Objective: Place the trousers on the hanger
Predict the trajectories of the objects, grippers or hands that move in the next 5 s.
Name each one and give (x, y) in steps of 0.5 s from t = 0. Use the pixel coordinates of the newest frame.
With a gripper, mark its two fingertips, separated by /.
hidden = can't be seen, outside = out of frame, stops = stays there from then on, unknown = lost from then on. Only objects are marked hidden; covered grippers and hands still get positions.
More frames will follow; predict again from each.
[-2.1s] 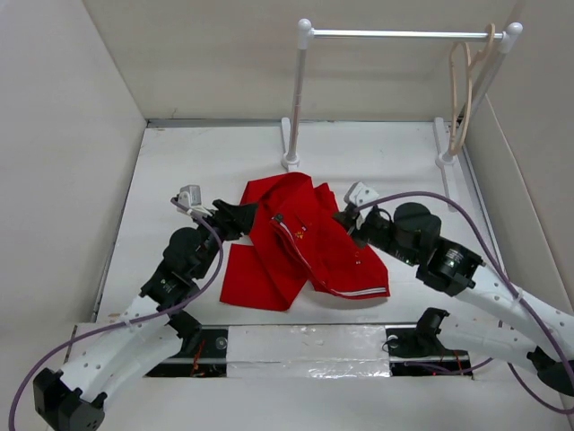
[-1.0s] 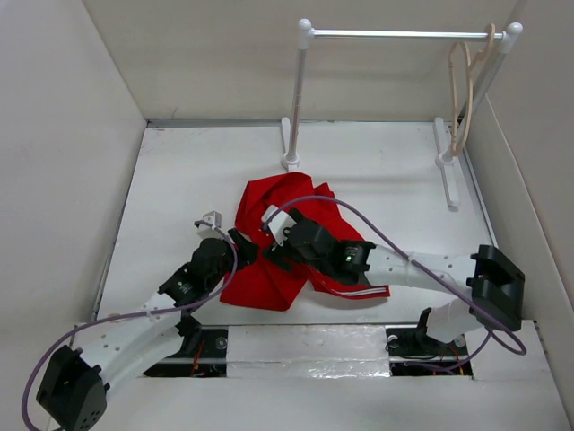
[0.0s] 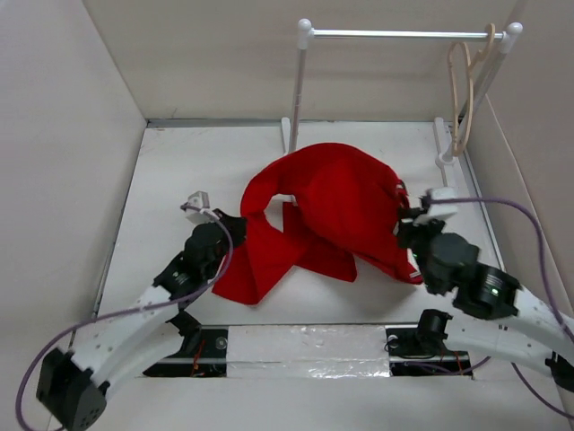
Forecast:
red trousers: (323, 217) (346, 217) (339, 227) (354, 219) (348, 215) (348, 217) (347, 227) (347, 235) stops
robot's left gripper: (243, 218)/(243, 218) (171, 193)/(171, 193) (214, 171)/(214, 171) (277, 200)/(287, 199) (278, 262)/(296, 261) (288, 250)/(288, 250) (217, 221)/(218, 221) (196, 235)/(198, 234) (216, 225)/(223, 222) (279, 214)/(288, 214) (289, 224)/(298, 225)
robot's right gripper: (400, 205)/(401, 205) (450, 205)/(451, 204) (437, 209)/(438, 209) (441, 186)/(442, 186) (439, 179)/(440, 179) (443, 178)/(444, 179) (462, 179)/(462, 180) (460, 175)/(485, 191) (406, 192)/(406, 192) (358, 221)/(358, 221) (348, 229)/(352, 227)

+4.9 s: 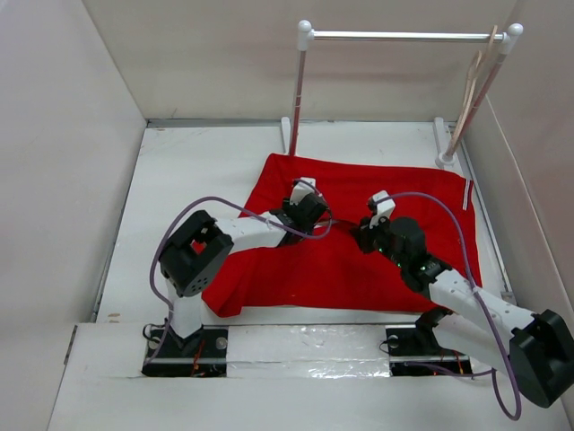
red trousers: (346, 239) (346, 239) (343, 239) (343, 239) (343, 239) (339, 238) (332, 237) (328, 240) stops
robot's left gripper: (291, 222)/(301, 223) (288, 225)/(288, 225) (276, 208)/(276, 208) (285, 217)/(295, 218) (279, 219)/(279, 219) (242, 177)/(242, 177) (188, 148)/(188, 148) (189, 155)/(189, 155) (232, 195)/(243, 193) (221, 194)/(221, 194) (206, 152)/(206, 152)
robot's right gripper: (349, 228)/(352, 227) (348, 231)/(353, 228) (348, 232)/(353, 229) (346, 232)/(351, 230) (346, 233)/(351, 230) (345, 235)/(350, 232) (344, 234)/(348, 231) (344, 234)/(344, 234) (343, 232)/(346, 230) (340, 235)/(345, 231) (340, 236)/(346, 232)

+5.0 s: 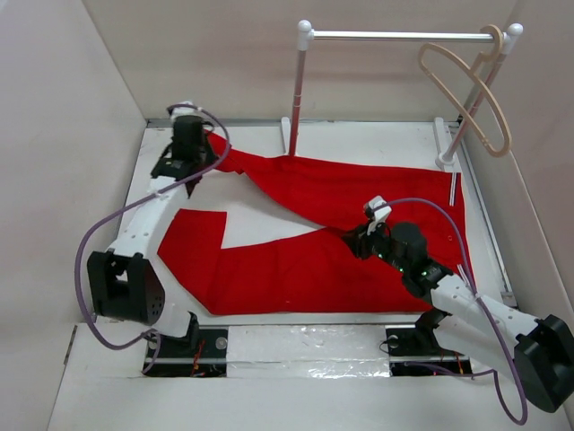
robot's left gripper: (206, 152)/(206, 152) (164, 175)/(173, 169) (193, 165)/(202, 161) (201, 173)/(209, 172) (200, 177)/(209, 177) (196, 181)/(201, 181) (201, 191)/(201, 191) (175, 195)/(186, 182) (175, 221)/(177, 204) (183, 210)/(183, 198) (182, 182)/(182, 182)
robot's right gripper: (340, 236)/(346, 232) (341, 237)/(346, 233) (341, 238)/(342, 237) (338, 241)/(344, 236) (338, 241)/(344, 236) (336, 242)/(345, 235) (335, 242)/(345, 235) (335, 242)/(344, 234) (333, 246)/(341, 238) (324, 251)/(332, 243) (323, 254)/(331, 245)

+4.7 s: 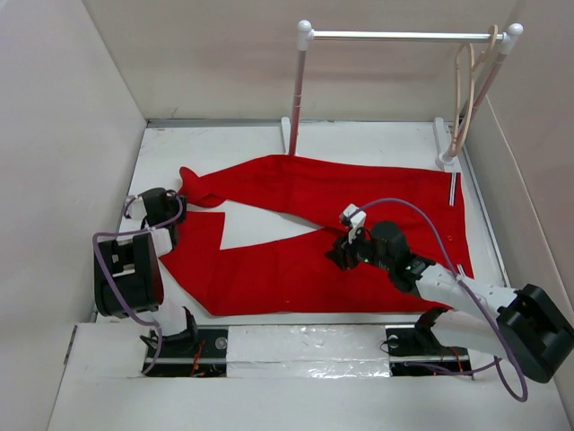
robot's left gripper: (182, 199)/(182, 196) (180, 175)/(180, 175) (192, 174)/(193, 174) (192, 196)/(196, 189) (171, 166)/(181, 155) (192, 171)/(192, 171) (202, 161)/(202, 161) (202, 194)/(219, 194) (214, 173)/(234, 172) (188, 190)/(207, 188) (202, 197)/(202, 197)
robot's right gripper: (324, 253)/(331, 244) (325, 250)/(328, 247) (255, 211)/(260, 205) (242, 226)/(248, 220) (279, 233)/(285, 223) (295, 231)/(302, 221) (304, 235)/(312, 225) (316, 239)/(317, 238) (315, 240)/(318, 236) (315, 245)/(321, 236) (314, 245)/(321, 236)

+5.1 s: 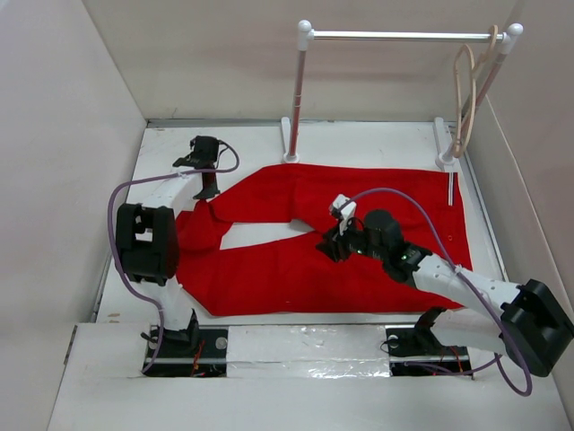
red trousers: (324, 244) (329, 244) (331, 244) (331, 245) (331, 245) (331, 245) (324, 241) (317, 238) (315, 238) stops
robot's left gripper: (204, 196)/(204, 196) (272, 197)/(272, 197) (273, 240)/(291, 244) (244, 253)/(244, 253) (227, 276)/(235, 270) (229, 262)/(229, 262) (195, 173)/(195, 173) (141, 151)/(141, 151) (137, 155)/(139, 154) (196, 137)/(196, 137) (222, 214)/(228, 214)
robot's right gripper: (314, 246)/(321, 237) (318, 242)/(325, 233) (324, 236)/(324, 235) (324, 236)/(324, 236) (324, 235)/(325, 234) (321, 238)/(322, 236) (321, 237)/(322, 236) (324, 237)/(326, 236) (333, 231)/(333, 231) (351, 219)/(351, 219) (351, 220)/(351, 220)

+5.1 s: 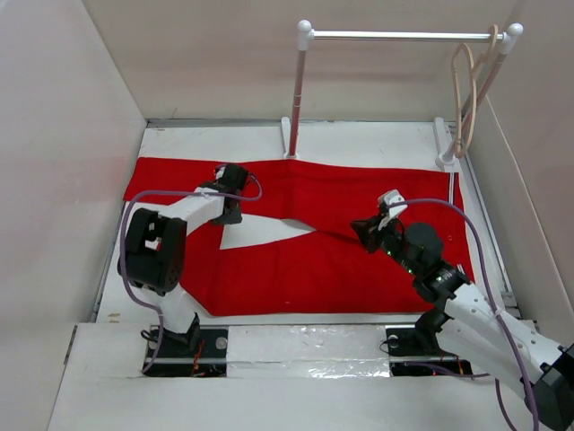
robot's left gripper: (222, 222)/(228, 221) (218, 218)/(223, 218) (218, 206)/(218, 206) (182, 175)/(182, 175) (187, 190)/(187, 190) (188, 192)/(188, 192) (187, 192)/(187, 192) (190, 195)/(190, 195) (190, 197)/(190, 197) (186, 197)/(186, 197) (183, 197)/(183, 197)
robot's right gripper: (351, 221)/(353, 220) (351, 221)/(355, 219) (361, 220)/(361, 220) (414, 223)/(415, 223) (455, 234)/(473, 252) (453, 232)/(465, 244) (456, 211)/(459, 214) (479, 246)/(481, 249) (470, 269)/(480, 293) (466, 280)/(471, 291) (463, 279)/(467, 289)

